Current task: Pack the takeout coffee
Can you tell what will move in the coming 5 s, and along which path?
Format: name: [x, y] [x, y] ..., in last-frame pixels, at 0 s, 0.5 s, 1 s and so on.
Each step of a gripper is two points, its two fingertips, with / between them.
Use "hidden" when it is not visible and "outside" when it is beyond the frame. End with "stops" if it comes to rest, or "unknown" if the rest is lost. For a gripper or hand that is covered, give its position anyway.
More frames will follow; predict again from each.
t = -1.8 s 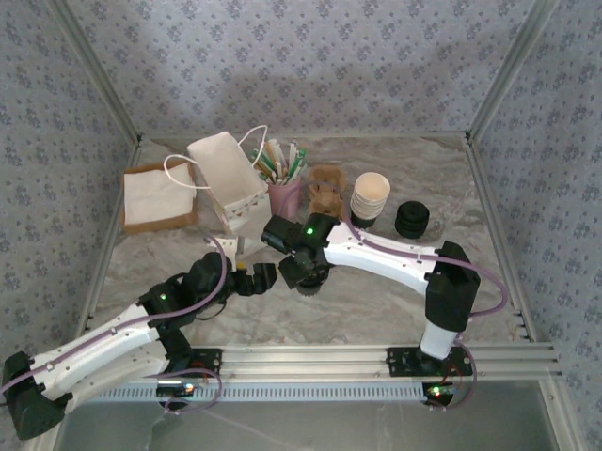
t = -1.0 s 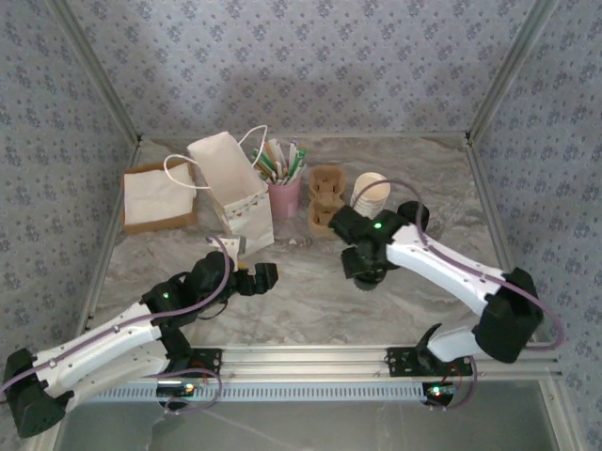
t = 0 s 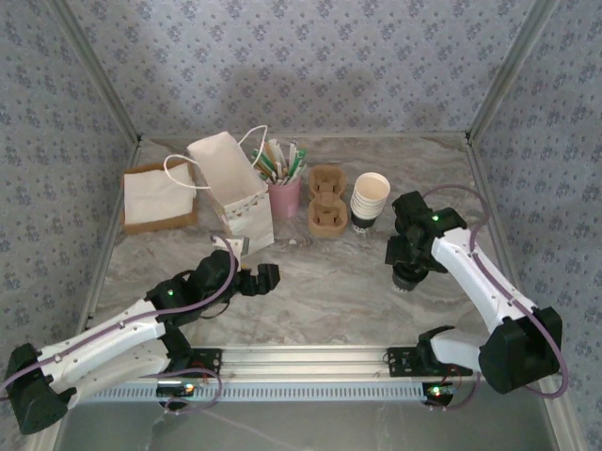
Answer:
robot's left gripper: [246, 268]/[276, 268] [248, 266]/[278, 267] [235, 257]/[265, 258] [228, 260]/[259, 261] [249, 269]/[270, 269] [247, 265]/[268, 264] stops
robot's right gripper: [397, 260]/[432, 265] [398, 259]/[434, 265] [369, 235]/[402, 233] [319, 221]/[342, 216] [317, 198]/[334, 195] [320, 192]/[336, 190] [320, 195]/[337, 193] stops

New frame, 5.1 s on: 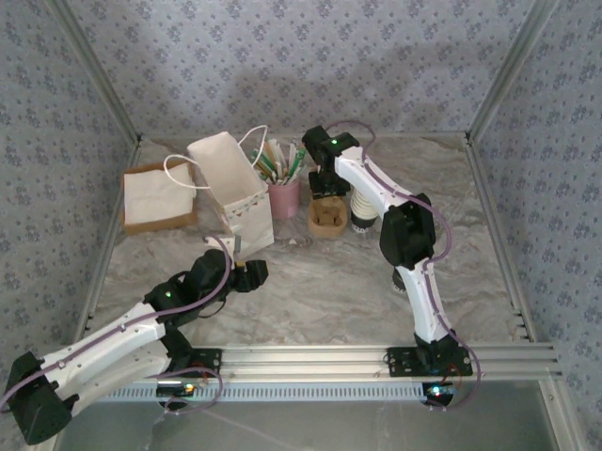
brown pulp cup carrier: [327, 200] [327, 200] [328, 199] [328, 198] [328, 193] [333, 190] [342, 195] [348, 207] [351, 209] stops
robot's left gripper: [244, 265]/[264, 264] [244, 265]/[264, 264] [243, 265]/[264, 264] [243, 265]/[264, 264] [239, 266]/[261, 265] [205, 252]/[236, 249] [167, 225]/[207, 219] [183, 204]/[204, 193] [190, 207]/[210, 191] [204, 204]/[217, 194] [219, 202]/[219, 202]
robot's right gripper: [321, 197]/[334, 196] [322, 197]/[334, 195] [322, 197]/[334, 196] [324, 196]/[335, 194] [322, 191]/[334, 190] [325, 183]/[337, 182] [338, 195]/[351, 194] [343, 209]/[355, 208] [347, 210]/[359, 209] stops

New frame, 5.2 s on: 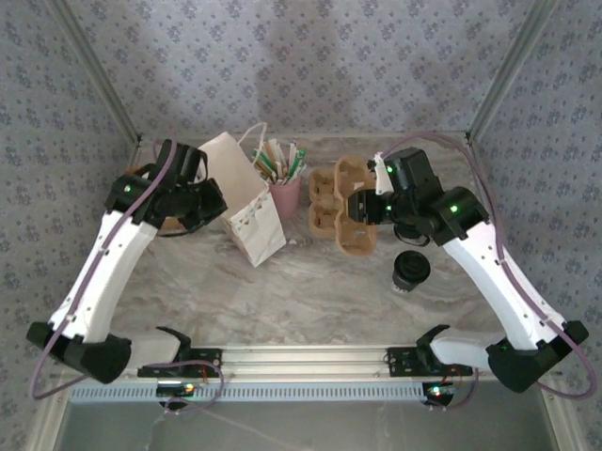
brown pulp cup carrier: [356, 206] [359, 206] [362, 208] [353, 199] [313, 193] [285, 192] [273, 197] [276, 208] [278, 217] [280, 221] [282, 224]
white paper bag: [240, 198] [267, 234] [282, 241] [280, 242] [280, 242] [280, 242] [280, 242] [280, 242] [281, 243] stops
robot's left gripper: [221, 209]/[221, 209] [246, 248]/[246, 248] [261, 259]/[265, 257] [226, 257]/[259, 246] [174, 229]/[211, 214] [194, 225]/[220, 205] [203, 232]/[224, 215] [205, 231]/[224, 216] [207, 230]/[225, 216] [208, 230]/[225, 216] [213, 226]/[222, 219]
robot's right gripper: [351, 207]/[363, 206] [355, 207]/[368, 206] [359, 209]/[371, 208] [353, 202]/[364, 200] [311, 192]/[321, 190] [278, 193]/[289, 190] [269, 199]/[280, 197] [270, 208]/[280, 206] [274, 217]/[284, 214] [273, 223]/[284, 220] [277, 224]/[287, 222]

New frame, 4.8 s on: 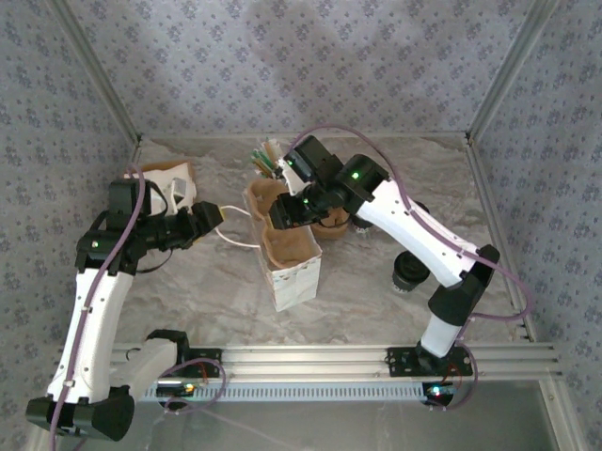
brown pulp cup carrier: [281, 224] [284, 225] [286, 226] [286, 229] [287, 231] [288, 233] [289, 236] [290, 238] [289, 240] stops
robot's right gripper: [275, 223]/[286, 221] [277, 225]/[287, 223] [281, 224]/[291, 222] [281, 229]/[291, 226] [282, 230]/[292, 226] [282, 235]/[292, 230] [284, 239]/[295, 234] [285, 242]/[295, 236] [284, 244]/[294, 238] [284, 245]/[294, 239] [285, 249]/[295, 243]

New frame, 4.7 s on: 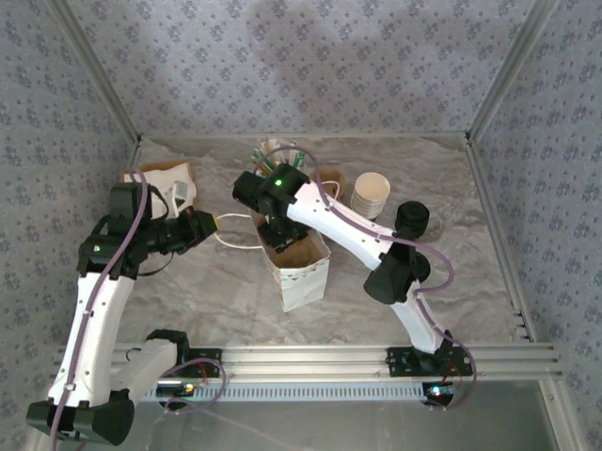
robot's right gripper: [285, 247]/[295, 241] [285, 251]/[295, 246] [285, 257]/[295, 252] [283, 260]/[293, 254] [283, 260]/[293, 254] [282, 262]/[294, 255] [281, 263]/[298, 253] [275, 259]/[302, 245] [270, 251]/[301, 235] [264, 240]/[297, 225] [261, 230]/[295, 215]

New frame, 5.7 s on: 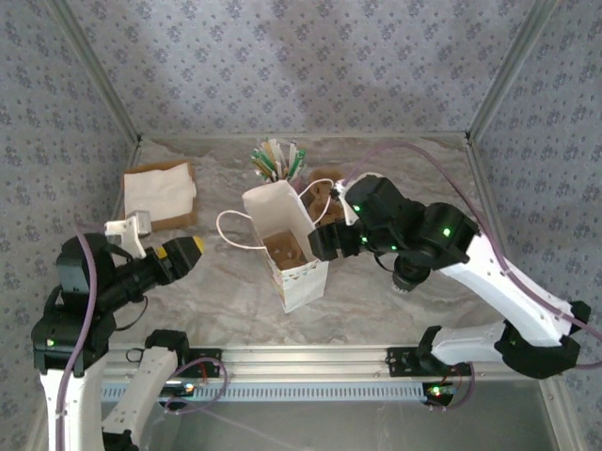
robot's left gripper: [183, 247]/[201, 240] [201, 274]/[211, 266] [223, 266]/[230, 258] [232, 253]/[240, 245] [220, 245]/[230, 237] [201, 256]/[226, 243] [205, 255]/[230, 245] stops
robot's right gripper: [314, 240]/[344, 229] [358, 249]/[375, 247] [345, 256]/[360, 255] [326, 256]/[340, 256] [336, 260]/[364, 259] [381, 256]/[421, 261] [399, 255]/[439, 265] [400, 259]/[434, 266] [398, 263]/[431, 268] stops

